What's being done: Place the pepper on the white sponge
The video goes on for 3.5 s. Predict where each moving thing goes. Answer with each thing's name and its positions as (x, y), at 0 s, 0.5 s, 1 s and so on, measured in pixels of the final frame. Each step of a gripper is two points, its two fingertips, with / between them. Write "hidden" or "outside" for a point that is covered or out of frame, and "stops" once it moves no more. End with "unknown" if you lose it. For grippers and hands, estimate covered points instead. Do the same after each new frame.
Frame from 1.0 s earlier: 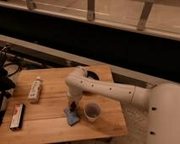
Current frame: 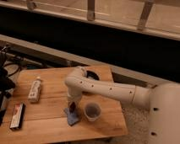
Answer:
dark red pepper: (73, 107) (71, 106) (70, 106) (70, 106) (70, 106) (69, 107) (65, 107) (62, 108)
robot's right gripper: (71, 107)/(75, 106) (69, 106)/(75, 106) (65, 106)/(77, 106) (66, 106)/(75, 106) (66, 107)/(78, 106) (66, 107)/(79, 106) (63, 107)/(81, 106) (60, 107)/(82, 105)

